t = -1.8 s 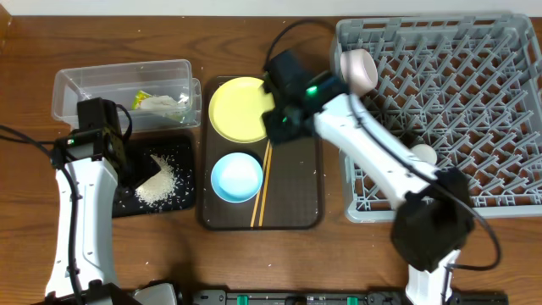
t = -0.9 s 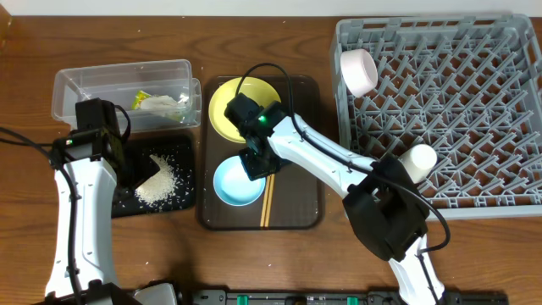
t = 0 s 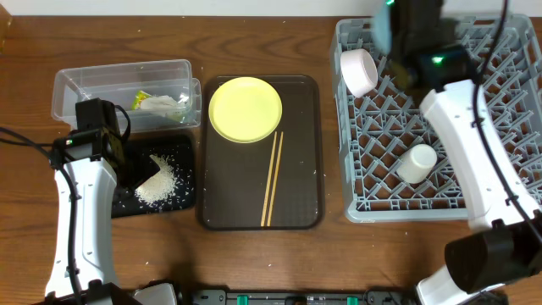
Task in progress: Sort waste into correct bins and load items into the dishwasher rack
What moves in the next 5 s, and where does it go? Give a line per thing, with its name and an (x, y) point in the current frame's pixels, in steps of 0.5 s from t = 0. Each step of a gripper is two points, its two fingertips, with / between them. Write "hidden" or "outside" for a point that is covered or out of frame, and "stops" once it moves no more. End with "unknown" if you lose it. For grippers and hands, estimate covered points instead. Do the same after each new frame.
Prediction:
light blue bowl: (393, 29) (454, 22) (444, 39) (429, 47) (440, 32) (434, 41) (420, 52) (408, 62) hidden (401, 64) (401, 64)
robot's right gripper: (441, 21)/(441, 21) (477, 17)/(477, 17) (459, 37)/(459, 37) (444, 48)/(444, 48) (453, 30)/(453, 30) (446, 37)/(446, 37) (426, 45)/(426, 45) (410, 86)/(410, 86) (371, 68)/(399, 70) (280, 139)/(306, 135) (270, 175)/(292, 173)

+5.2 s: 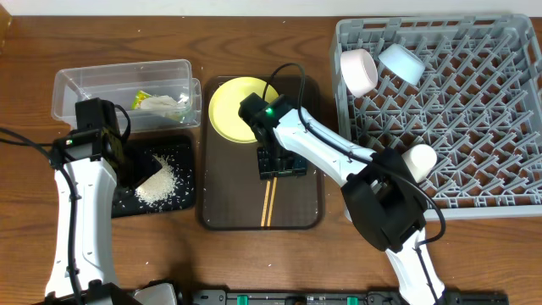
wooden chopstick: (275, 179) (275, 179) (285, 177) (299, 169) (340, 126) (359, 146) hidden hidden hidden hidden hidden
wooden chopstick: (268, 179) (268, 179) (268, 179) (268, 179) (268, 179) (268, 179) (268, 179) (268, 179) (268, 179) (274, 179) (315, 139)
robot's right gripper: (271, 178)/(293, 176) (273, 183)/(295, 181) (285, 185)/(289, 185) (303, 175)/(303, 175) (342, 131)/(342, 131) (359, 149)/(359, 149) (349, 138)/(367, 136) (276, 136)/(299, 130) (257, 183)/(277, 179) (274, 185)/(274, 185) (314, 143)/(314, 143)

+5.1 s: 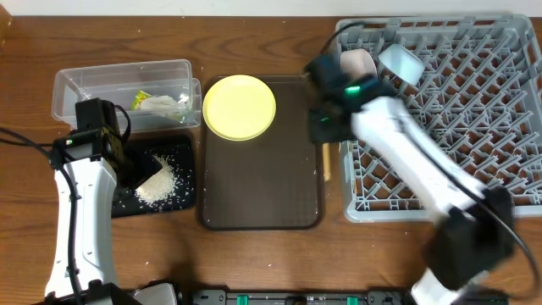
wooden chopstick: (324, 130) (340, 141) (356, 152) (355, 150) stops
yellow plate: (239, 108) (239, 108) (239, 108) (239, 108) (239, 108) (239, 108) (266, 102) (292, 96) (360, 88) (397, 108) (394, 117)
robot's right gripper: (329, 131)/(329, 131) (368, 140)/(368, 140) (355, 147)/(365, 146) (333, 95)/(351, 93) (272, 92)/(291, 87) (269, 109)/(282, 107) (286, 118)/(286, 118) (318, 96)/(318, 96) (420, 65)/(420, 65) (443, 86)/(443, 86) (422, 97)/(422, 97)

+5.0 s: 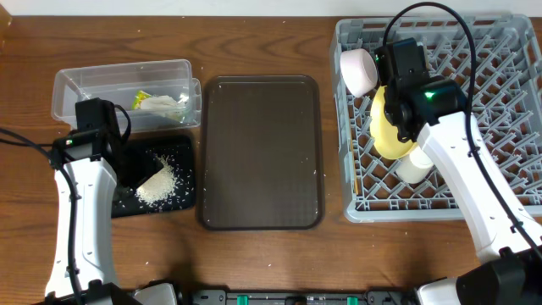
robot's left gripper: (120, 195)/(152, 170) (120, 195)/(152, 170) (143, 174)/(181, 156) (167, 191)/(210, 185) (158, 189)/(203, 186) stops
robot's right gripper: (424, 97)/(424, 97) (385, 98)/(403, 96) (398, 98)/(441, 105) (398, 123)/(443, 130) (401, 157)/(447, 161) (394, 182)/(437, 185) (396, 180)/(440, 184) (407, 163)/(459, 159) (396, 169)/(447, 161) (391, 176)/(438, 170) (391, 176)/(438, 170)

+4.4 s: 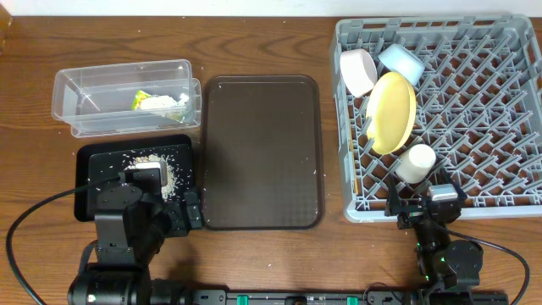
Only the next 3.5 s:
robot's left gripper: (155, 191)/(201, 189) (155, 191)/(201, 189) (155, 191)/(201, 189) (148, 191)/(193, 188) (147, 168)/(193, 168) (151, 172)/(197, 174) stops

